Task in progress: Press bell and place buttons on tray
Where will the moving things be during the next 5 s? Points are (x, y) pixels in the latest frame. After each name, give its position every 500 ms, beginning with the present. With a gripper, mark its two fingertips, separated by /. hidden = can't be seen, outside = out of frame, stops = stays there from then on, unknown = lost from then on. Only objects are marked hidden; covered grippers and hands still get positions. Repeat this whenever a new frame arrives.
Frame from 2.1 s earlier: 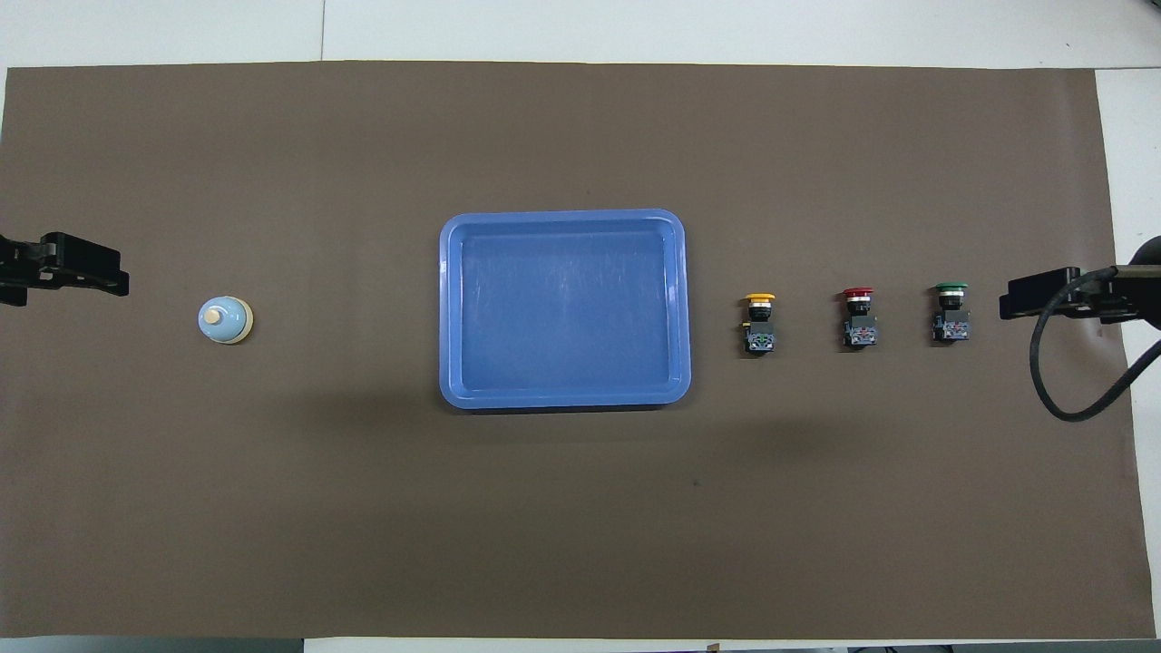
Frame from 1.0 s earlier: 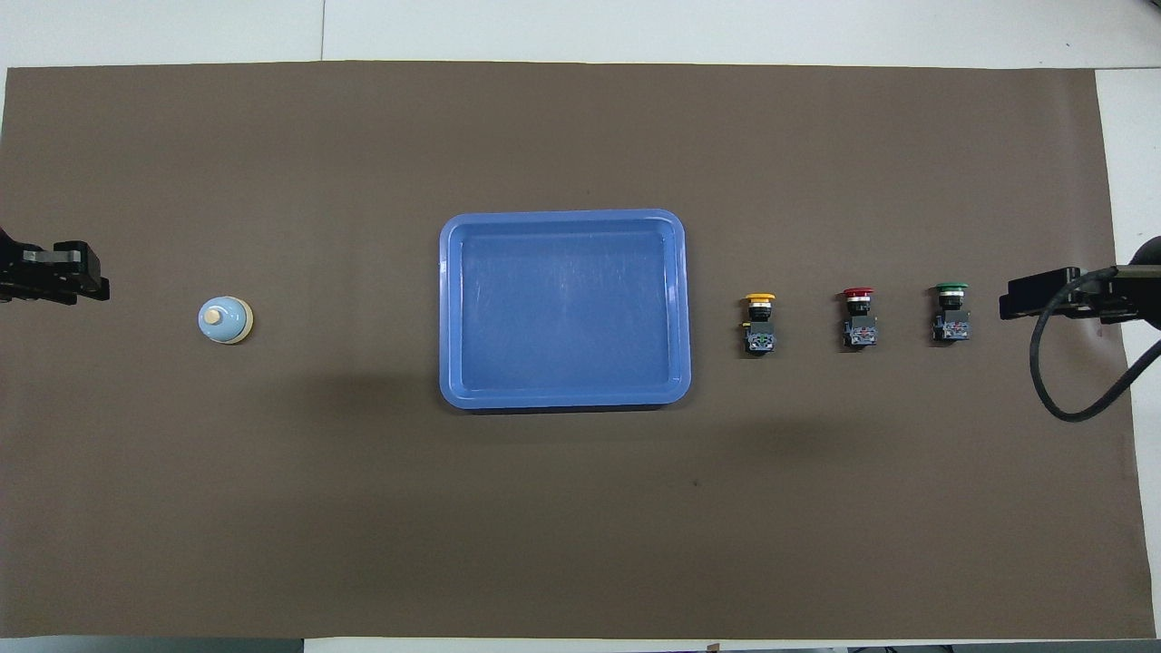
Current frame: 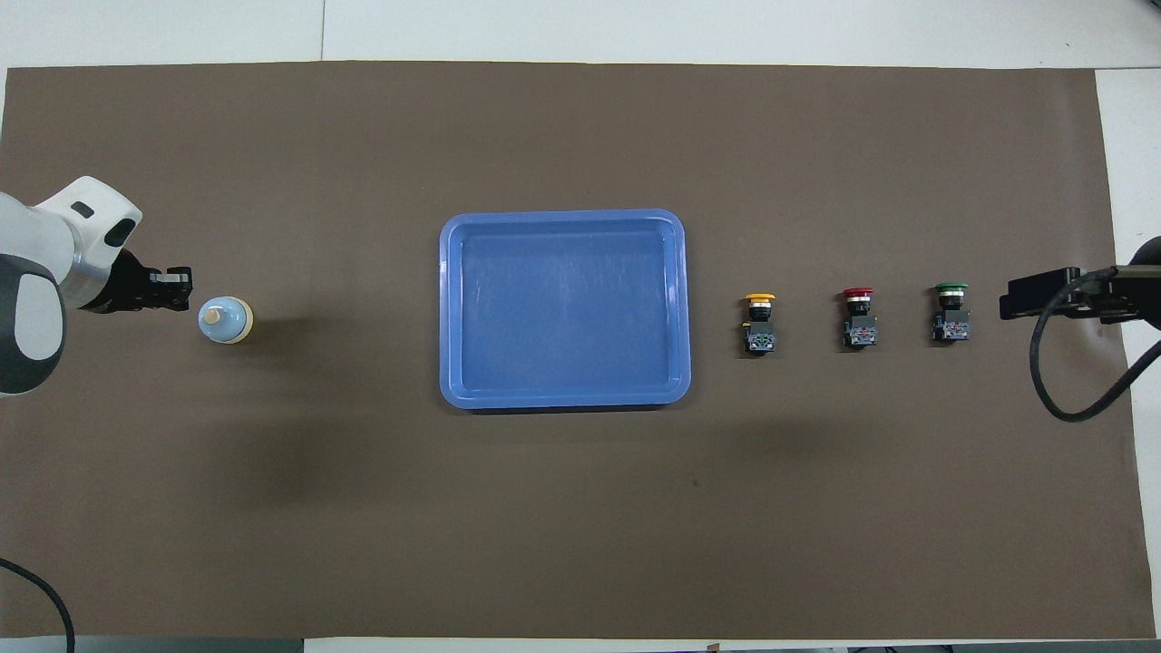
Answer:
robot's left gripper: (168, 298)/(167, 298) (184, 304)/(184, 304) (195, 314)/(195, 314) (188, 309)/(188, 309) (154, 289)/(112, 296) (127, 300)/(36, 313) (102, 345)/(2, 360) (103, 352)/(2, 366) (124, 333)/(26, 345) (135, 338)/(39, 349) (129, 328)/(30, 338)

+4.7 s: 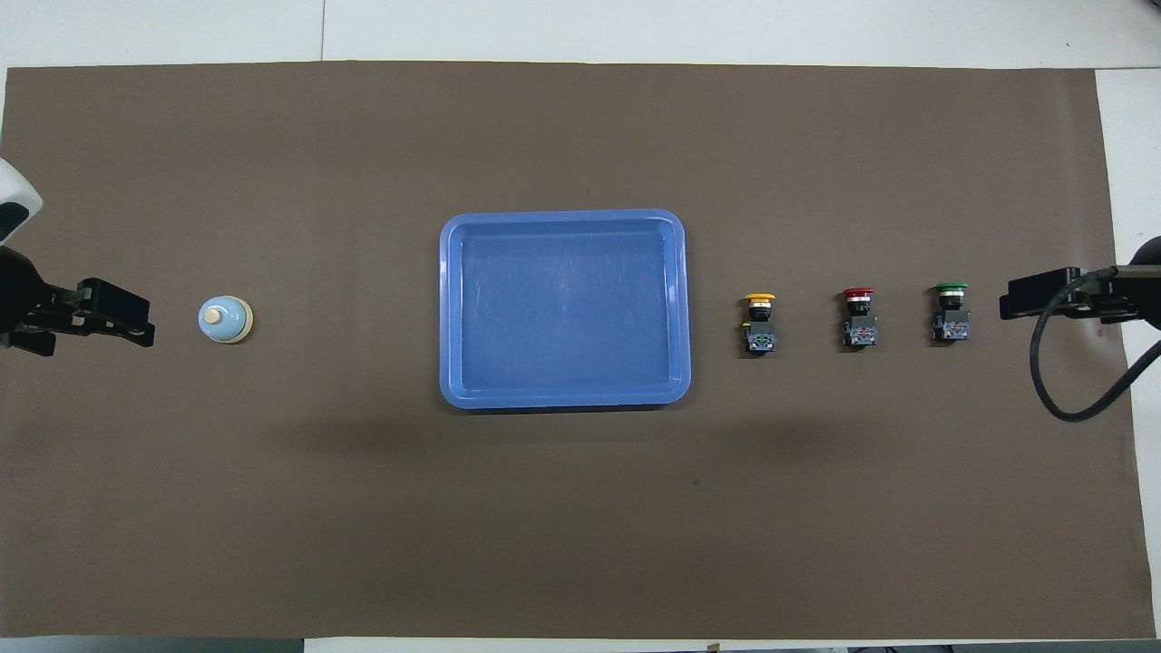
green push button: (951, 312) (951, 312) (951, 312) (951, 312) (951, 312) (951, 312) (951, 312) (953, 306) (909, 281) (773, 259) (671, 270)
robot's right gripper: (1105, 310)/(1009, 306) (1105, 310)/(1009, 306) (1105, 310)/(1009, 306) (1130, 296)/(1037, 294) (1074, 302)/(999, 296) (1020, 309)/(955, 304) (1000, 318)/(938, 313) (971, 335)/(938, 332) (946, 301)/(918, 301) (784, 290)/(754, 291) (672, 297)/(643, 296)

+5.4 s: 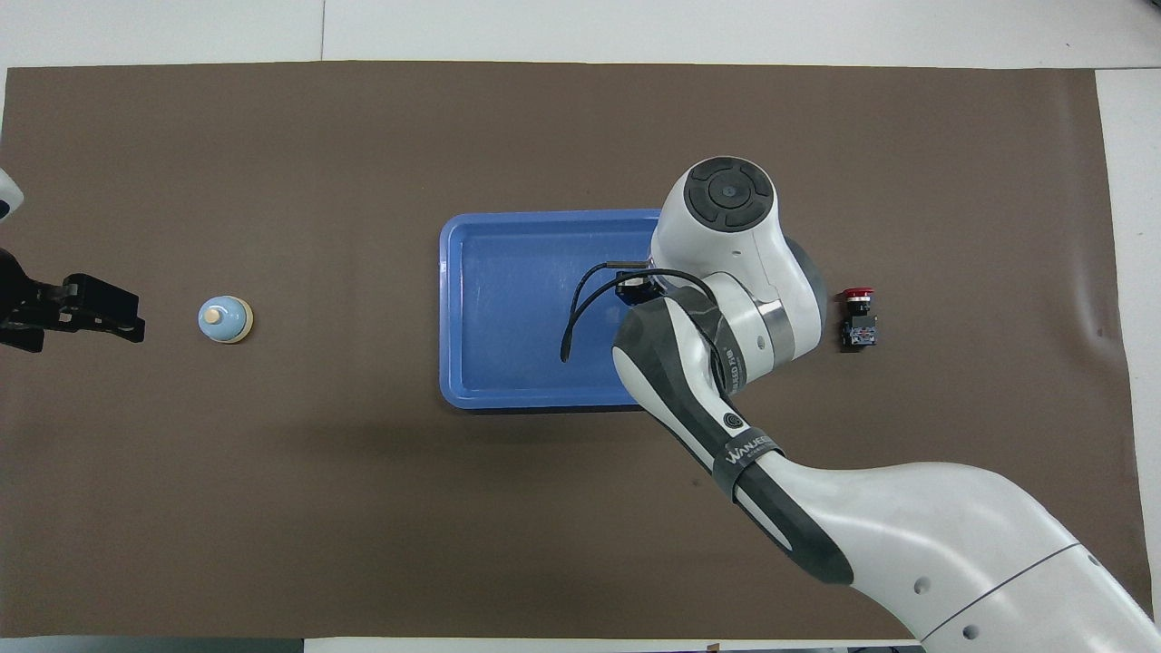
red push button: (860, 317) (860, 317) (860, 317) (860, 317) hidden (860, 317) (860, 317) (856, 310) (826, 283) hidden hidden
robot's right gripper: (678, 306)/(650, 305) (672, 319)/(644, 316) (663, 333)/(635, 332) (705, 317)/(640, 313) (874, 276)/(803, 273) (892, 318)/(827, 315) (896, 329)/(841, 329) (874, 324)/(847, 323) (781, 283)/(751, 282) (601, 281)/(573, 279) (607, 304)/(579, 302)

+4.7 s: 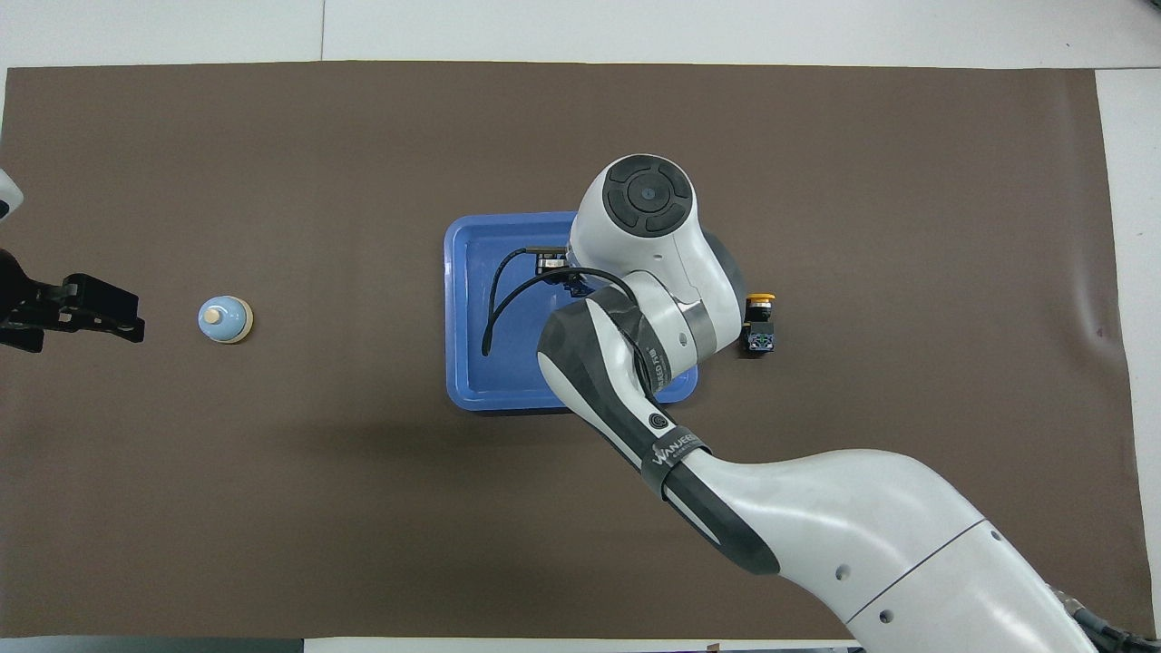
yellow push button: (760, 323) (760, 323) (760, 323) hidden (760, 323) (760, 323) (760, 323) (757, 321) (763, 307) (762, 299) hidden
robot's right gripper: (602, 285)/(574, 283) (601, 324)/(574, 321) (607, 344)/(568, 340) (708, 304)/(637, 296) (828, 314)/(759, 303) (818, 323)/(751, 315) (801, 329)/(737, 324) (786, 337)/(735, 335) (776, 331)/(748, 329) (705, 285)/(675, 285) (564, 302)/(535, 304)

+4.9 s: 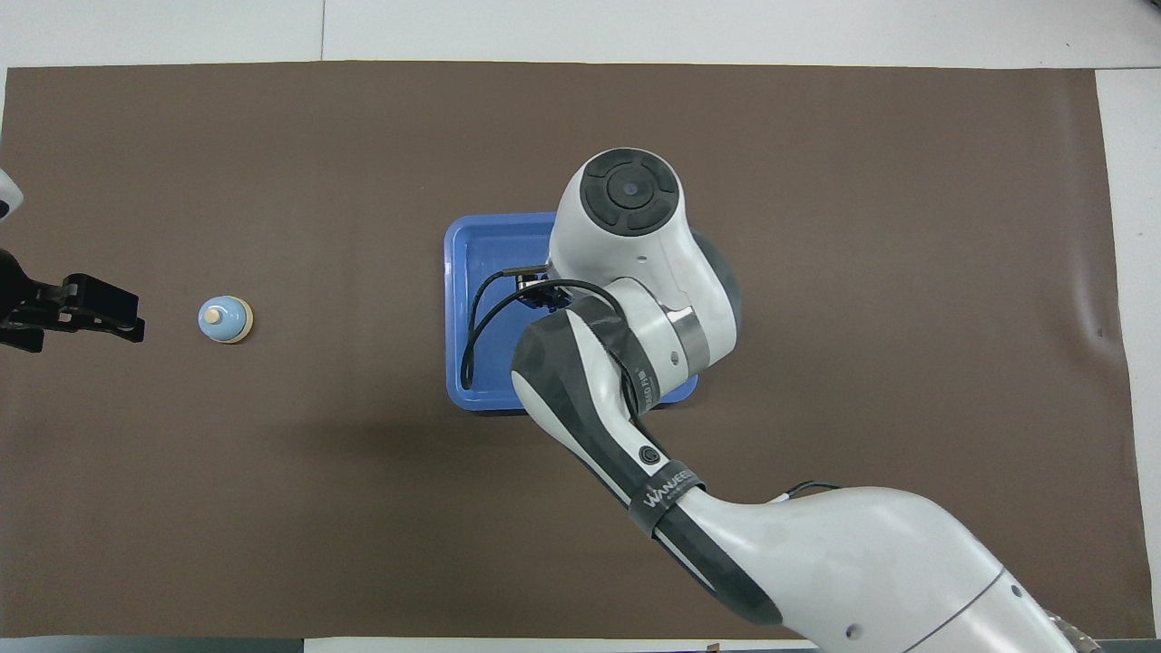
robot's right gripper: (587, 301)/(557, 303) (524, 323)/(495, 323) (507, 344)/(480, 344) (538, 337)/(474, 337) (640, 265)/(565, 266) (926, 224)/(837, 233) (1085, 254)/(992, 263) (1128, 256)/(1033, 260) (1120, 297)/(1025, 298) (1114, 301)/(1018, 303) (1129, 289)/(1030, 292)

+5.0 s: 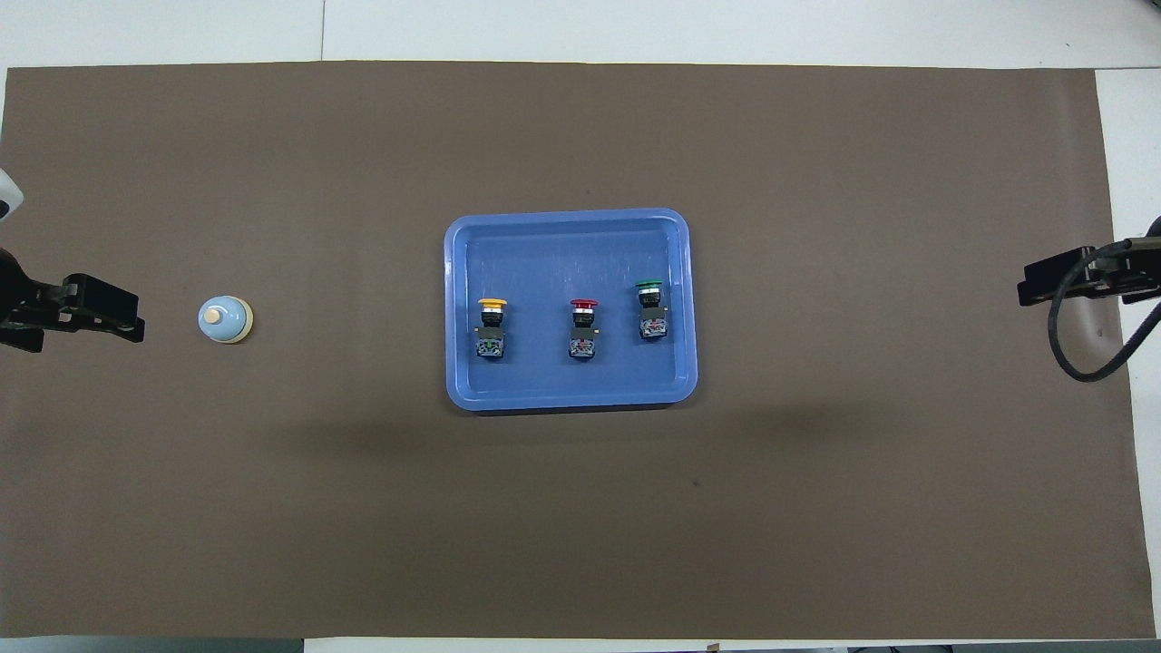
robot's left gripper: (122, 328)/(23, 339) (122, 328)/(23, 339) (122, 328)/(23, 339) (122, 328)/(23, 339) (122, 328)/(23, 339) (117, 314)/(43, 324) (109, 334)/(109, 334) (167, 322)/(166, 322) (188, 306)/(187, 306) (187, 307)/(186, 307) (197, 312)/(197, 312)

